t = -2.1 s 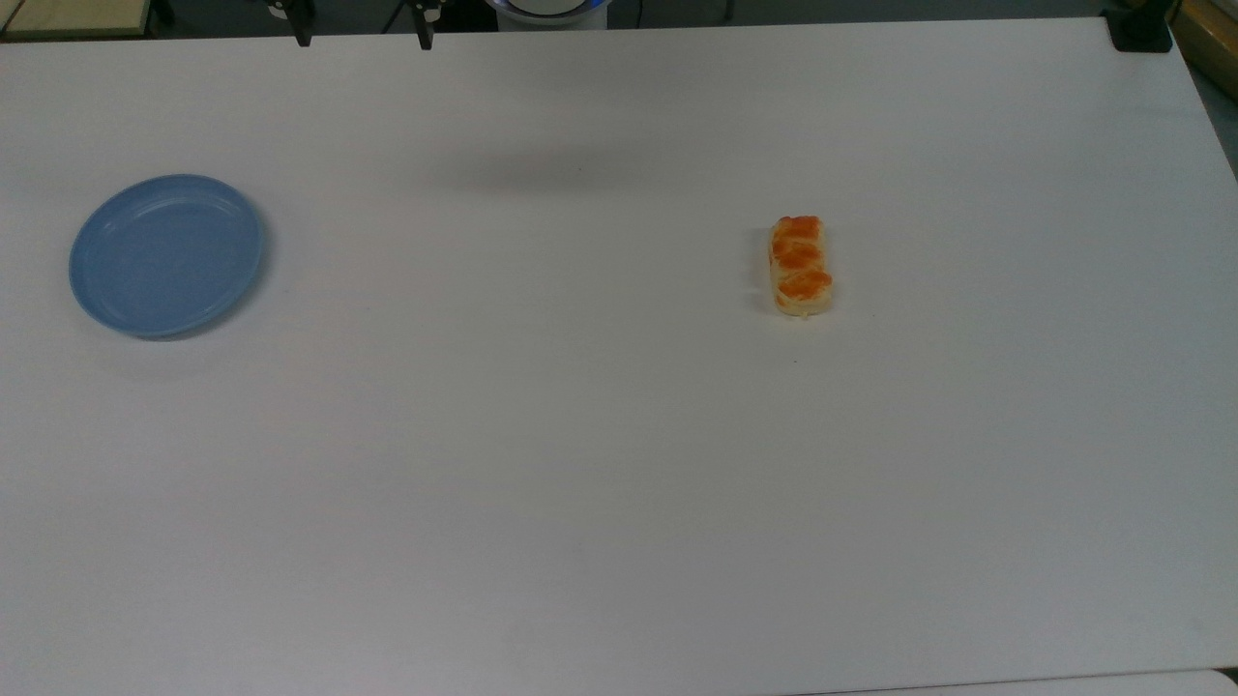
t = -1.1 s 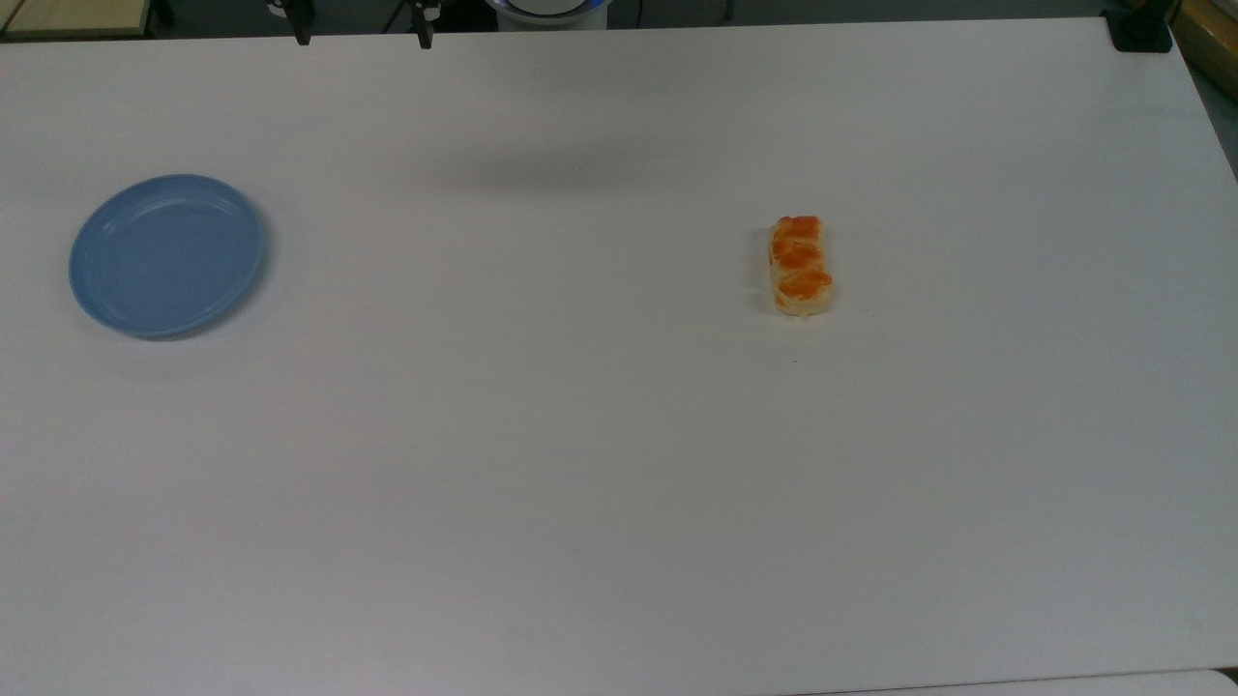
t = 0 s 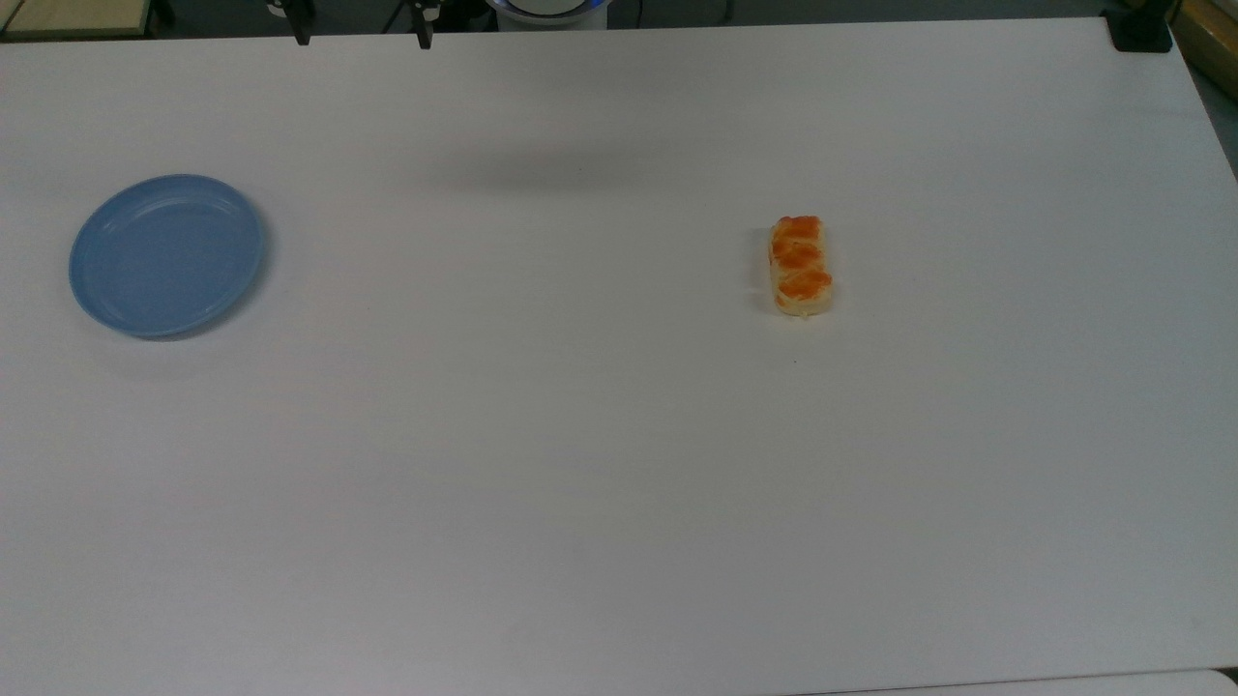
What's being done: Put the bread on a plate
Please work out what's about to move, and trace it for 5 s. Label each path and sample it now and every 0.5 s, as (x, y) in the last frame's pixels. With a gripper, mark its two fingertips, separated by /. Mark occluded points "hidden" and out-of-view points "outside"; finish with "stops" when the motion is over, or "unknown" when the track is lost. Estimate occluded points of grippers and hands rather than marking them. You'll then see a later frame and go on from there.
gripper: (306, 50)/(418, 57) (307, 51)/(418, 57) (312, 52)/(423, 59) (339, 60)/(451, 65) (369, 75)/(480, 78) (471, 139)/(575, 133) (583, 196)/(680, 184) (710, 217)/(804, 208) (758, 252)/(849, 256) (777, 268)/(864, 275) (773, 281)/(858, 288)

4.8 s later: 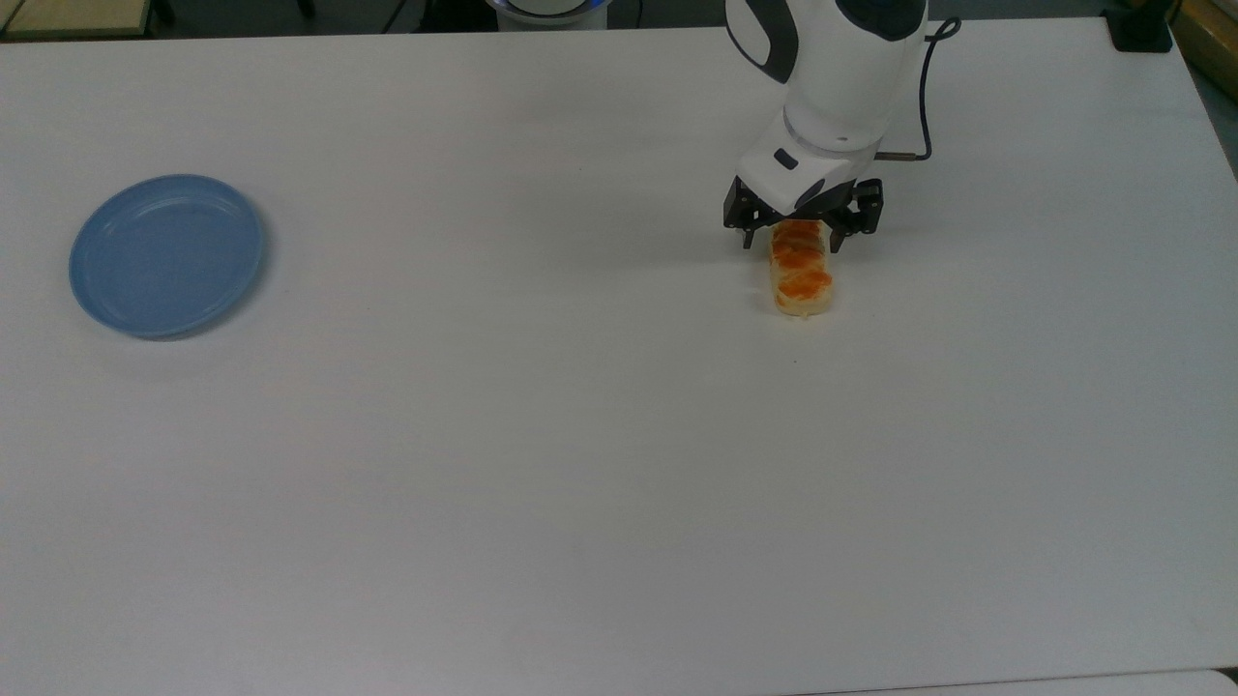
golden braided bread: (801, 267) (790, 269) (748, 283) (538, 243) (358, 174) (199, 152) (164, 211) (172, 252) (180, 264) stops
gripper: (775, 276)/(861, 283) (784, 291)/(838, 295) (775, 303)/(793, 305) (537, 262)/(557, 267) (348, 159)/(368, 164) (183, 131)/(199, 137) (167, 213)/(180, 218) (182, 254)/(194, 259) (157, 242)/(207, 266) (122, 196)/(195, 229) (181, 43)/(277, 70)

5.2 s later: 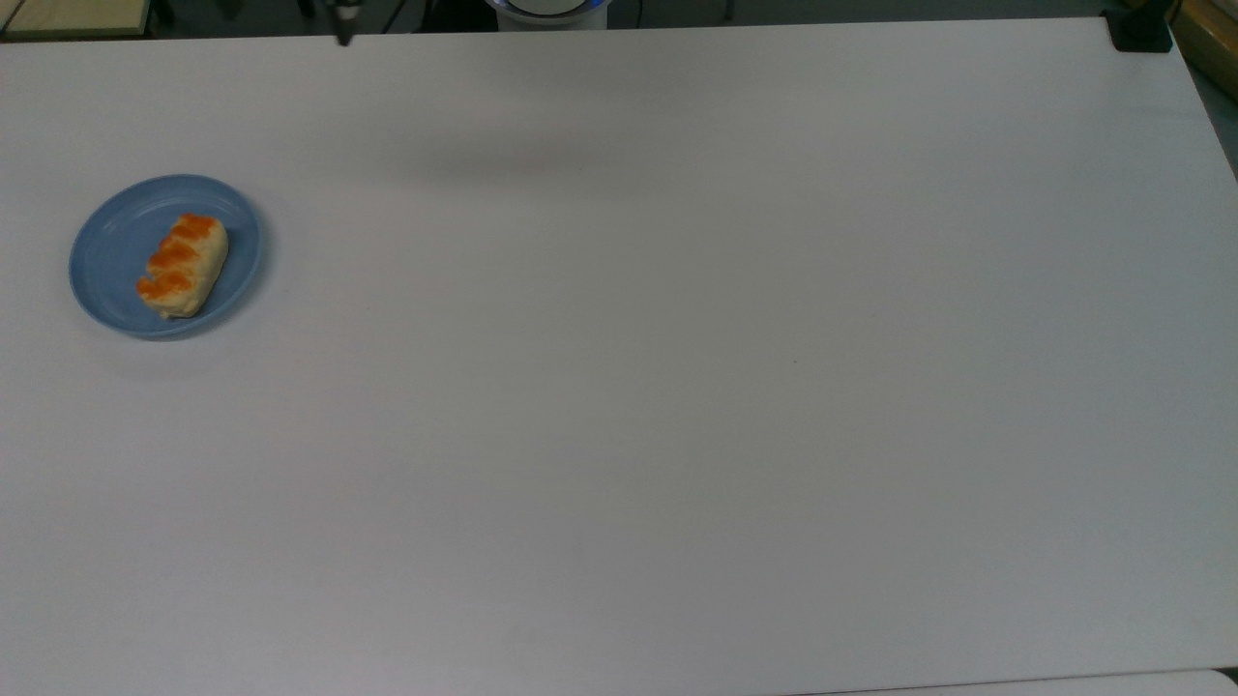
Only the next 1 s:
gripper: (232, 26)/(334, 53) (339, 45)/(450, 60) (336, 85)/(448, 93)

